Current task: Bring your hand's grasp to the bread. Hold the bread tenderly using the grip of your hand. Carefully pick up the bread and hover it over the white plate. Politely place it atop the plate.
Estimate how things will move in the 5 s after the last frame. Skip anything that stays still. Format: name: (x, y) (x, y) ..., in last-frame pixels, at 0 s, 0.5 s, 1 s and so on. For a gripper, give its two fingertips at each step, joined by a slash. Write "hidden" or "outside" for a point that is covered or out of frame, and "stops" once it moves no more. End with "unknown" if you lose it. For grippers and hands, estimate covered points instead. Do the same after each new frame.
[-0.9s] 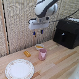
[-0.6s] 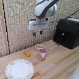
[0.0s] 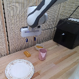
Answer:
golden bread loaf: (27, 54) (27, 54) (27, 54) (27, 54) (27, 54) (26, 51) (25, 43) (20, 42) (16, 49) (16, 58) (18, 66)
gripper: (35, 40)/(28, 41) (31, 45)/(25, 47) (30, 49)/(24, 51) (30, 53)/(24, 55) (30, 53)/(24, 55) (28, 51)/(24, 52) (26, 42)/(21, 43) (21, 41)/(16, 42) (16, 47)/(10, 49) (16, 56)/(11, 58) (18, 65)/(13, 67)

